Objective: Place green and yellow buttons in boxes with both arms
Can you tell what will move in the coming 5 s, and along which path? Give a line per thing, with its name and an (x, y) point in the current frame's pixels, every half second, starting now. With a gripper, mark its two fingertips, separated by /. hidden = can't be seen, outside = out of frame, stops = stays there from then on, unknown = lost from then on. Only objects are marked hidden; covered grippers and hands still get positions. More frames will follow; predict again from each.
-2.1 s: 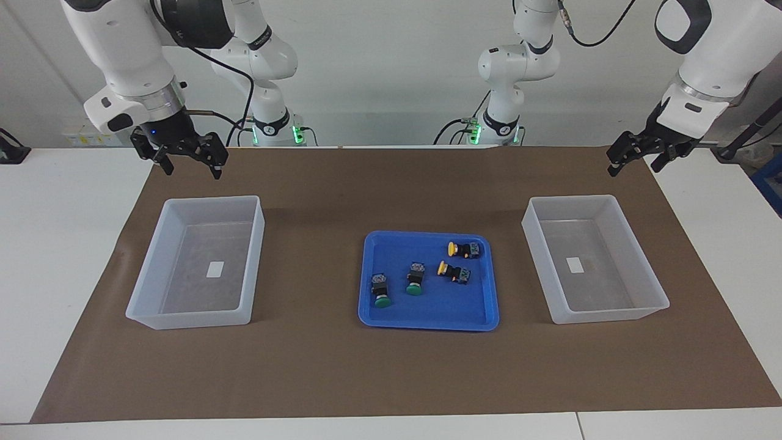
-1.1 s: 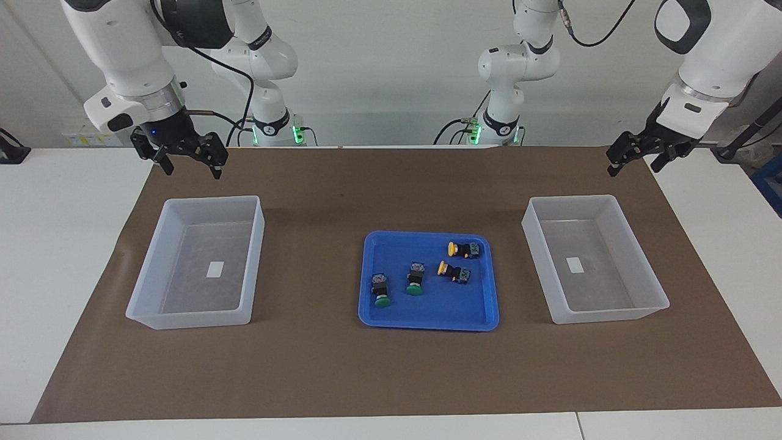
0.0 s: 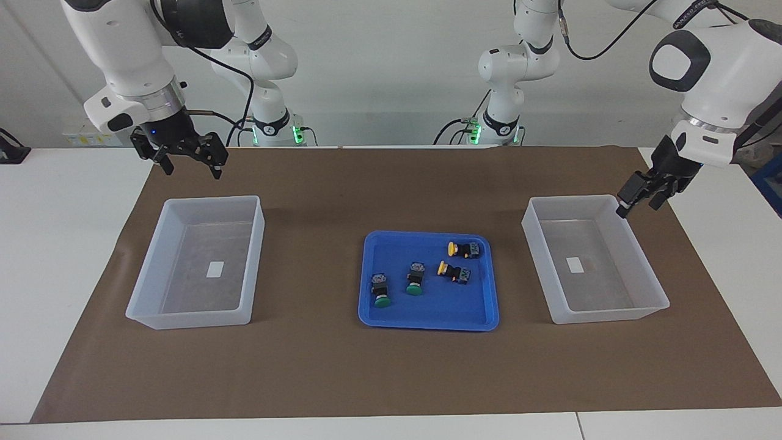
robot's left gripper: (625, 213)/(655, 206) (614, 246)/(640, 238) (576, 268)/(599, 257) (561, 273)/(576, 256) (534, 278)/(545, 255) (508, 276)/(517, 249) (490, 275)/(495, 245) (477, 281)/(478, 251) (467, 288)/(465, 258) (451, 283)/(450, 254) (446, 281)/(444, 253)

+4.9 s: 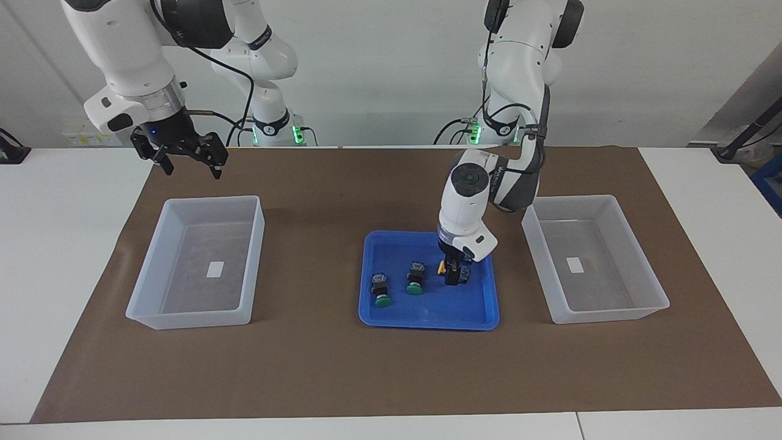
yellow push button: (453, 273) (453, 271) (452, 271) (465, 274) (495, 282) (524, 285) (562, 276) (571, 275) (585, 274) (606, 276) (598, 276)
robot's left gripper: (447, 282)/(445, 253) (446, 282)/(444, 255) (447, 279)/(445, 262) (458, 283)/(457, 270) (490, 290)/(486, 277) (519, 294)/(514, 280) (555, 283)/(553, 268) (564, 278)/(567, 264) (580, 273)/(589, 263) (598, 270)/(611, 262) (596, 271)/(609, 265)

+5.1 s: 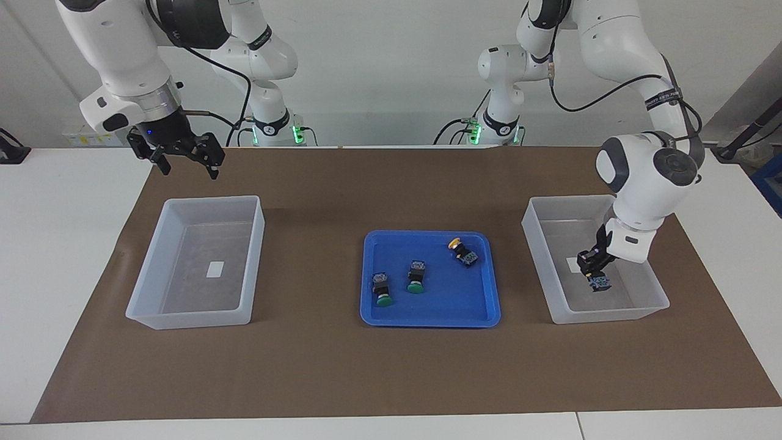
yellow push button: (596, 276) (583, 274) (570, 274) stops
green push button: (415, 279) (415, 279) (415, 279) (415, 279) (415, 279) (415, 279) (410, 276) (381, 264) (313, 252) (230, 242) (207, 253)
robot's left gripper: (588, 272)/(600, 267) (565, 273)/(576, 269) (558, 274)/(576, 267) (565, 268)/(595, 258) (582, 248)/(614, 237) (578, 237)/(609, 224) (559, 241)/(582, 220) (551, 243)/(567, 217) (542, 246)/(553, 218) (519, 259)/(527, 231) (497, 254)/(505, 227)
robot's right gripper: (169, 171)/(213, 175) (212, 189)/(257, 190) (325, 236)/(364, 239) (379, 250)/(414, 253) (399, 265)/(434, 266) (399, 268)/(430, 269) (408, 271)/(422, 271) (354, 252)/(370, 253) (264, 235)/(281, 235) (202, 237)/(219, 236) (200, 255)/(216, 253)

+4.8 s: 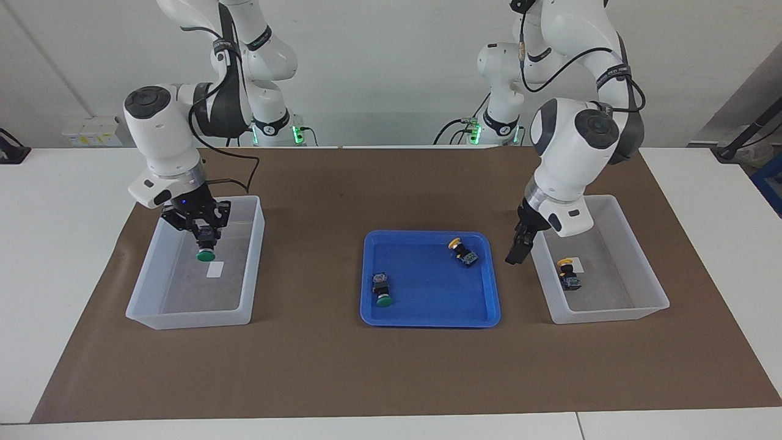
yellow push button: (463, 252) (463, 252) (463, 252) (463, 252) (464, 254) (464, 254) (464, 254) (463, 254) (470, 254) (505, 254) (534, 245)
green push button: (207, 243) (209, 275) stops
robot's left gripper: (503, 257)/(511, 229) (474, 251)/(483, 226) (456, 253)/(466, 230) (450, 259)/(460, 236) (458, 264)/(466, 243) (462, 270)/(468, 251) (461, 271)/(467, 254) (462, 269)/(466, 258) (473, 269)/(476, 257) (506, 269)/(508, 255) (532, 261)/(536, 248)
robot's right gripper: (197, 246)/(213, 245) (204, 268)/(219, 267) (193, 268)/(224, 265) (184, 260)/(225, 256) (254, 245)/(296, 241) (322, 259)/(361, 255) (354, 279)/(384, 276) (365, 286)/(393, 284) (366, 289)/(394, 287) (369, 288)/(393, 286) (374, 288)/(388, 286)

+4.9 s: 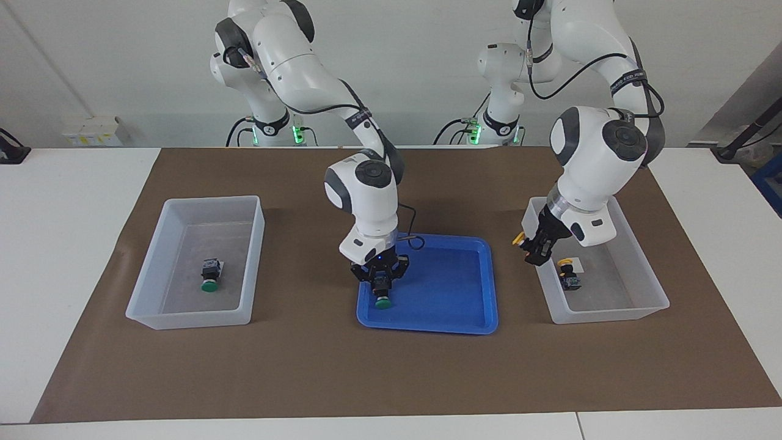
yellow push button: (530, 246) (551, 241) (566, 238) (583, 237) (597, 237) (606, 240) (603, 244) (597, 248) (592, 251) (589, 256) (586, 258)
green push button: (381, 291) (360, 288) (316, 279) (258, 265) (201, 253) (197, 272) (195, 273) (187, 273) stops
robot's left gripper: (530, 262)/(533, 248) (546, 256)/(553, 244) (569, 249)/(579, 240) (582, 248)/(594, 241) (592, 246)/(606, 241) (598, 246)/(614, 243) (594, 251)/(609, 248) (587, 254)/(601, 252) (583, 257)/(596, 255) (580, 260)/(596, 258) (585, 257)/(612, 255)
robot's right gripper: (373, 288)/(388, 286) (354, 285)/(370, 284) (284, 266)/(301, 267) (217, 249)/(234, 250) (187, 248)/(203, 247) (190, 269)/(206, 267) (188, 269)/(204, 267) (181, 267)/(211, 265) (176, 267)/(213, 264) (156, 257)/(199, 254) (132, 215)/(180, 214)

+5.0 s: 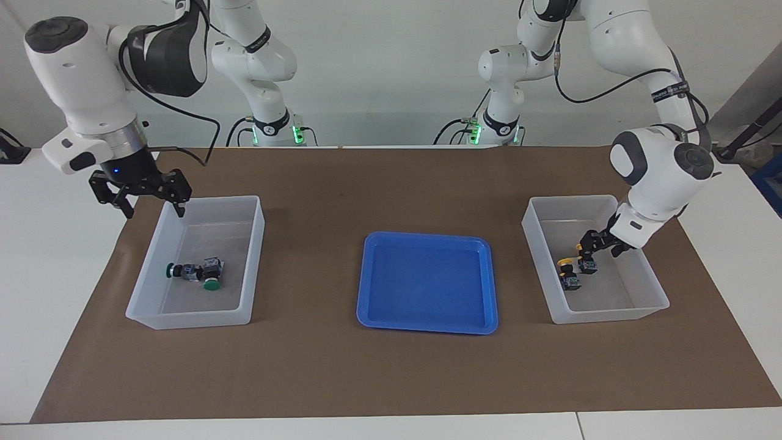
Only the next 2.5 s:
robot's left gripper: (585, 257)/(611, 255) (600, 248)/(629, 247) (603, 233)/(632, 230) (606, 224)/(639, 220) (613, 208)/(651, 203) (609, 198)/(648, 194)
robot's right gripper: (132, 216)/(179, 214) (179, 198)/(225, 199) (172, 193)/(218, 195) (167, 182)/(213, 185) (155, 173)/(200, 177) (163, 169)/(207, 172)

